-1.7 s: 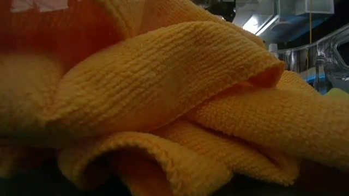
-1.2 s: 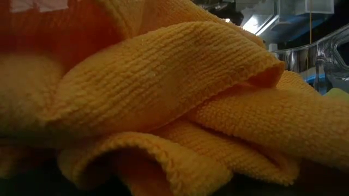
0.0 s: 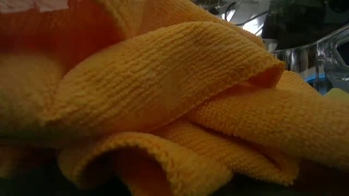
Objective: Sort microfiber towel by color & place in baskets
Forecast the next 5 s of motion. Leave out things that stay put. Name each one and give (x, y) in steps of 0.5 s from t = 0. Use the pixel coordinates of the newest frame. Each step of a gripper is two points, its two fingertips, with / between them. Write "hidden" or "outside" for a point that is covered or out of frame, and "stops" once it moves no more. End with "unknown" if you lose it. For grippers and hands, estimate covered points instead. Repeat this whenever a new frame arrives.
yellow microfiber towel: (336, 98) (336, 98) (336, 98) (336, 98) (336, 98) hidden hidden (261, 35) (233, 21) hidden hidden
gripper: (292, 63)/(322, 60) (293, 64)/(324, 61) (294, 65)/(327, 63) (303, 82)/(331, 79) (313, 99)/(331, 97) (318, 102)/(328, 102) (316, 98)/(323, 98) outside outside outside outside

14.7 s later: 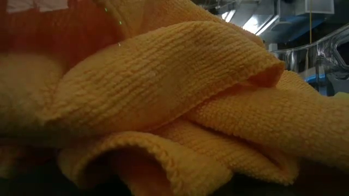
orange microfiber towel: hidden hidden hidden hidden hidden hidden (166, 10) (166, 23) (169, 24) (171, 25) (172, 25)

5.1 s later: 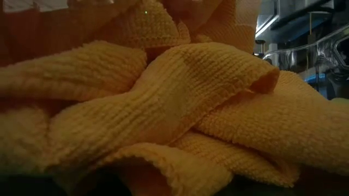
yellow microfiber towel: (340, 102) (338, 101) (316, 70) (283, 35) hidden hidden hidden hidden hidden hidden hidden
gripper: (335, 101)/(346, 101) (335, 97)/(342, 97) (319, 41)/(327, 42) outside outside outside outside outside outside outside outside

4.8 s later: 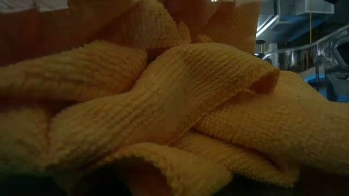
orange microfiber towel: (172, 25) (172, 25) (172, 25) (172, 25) (172, 25) (172, 25) (172, 25) (172, 25) (173, 28) (175, 33) (177, 37)

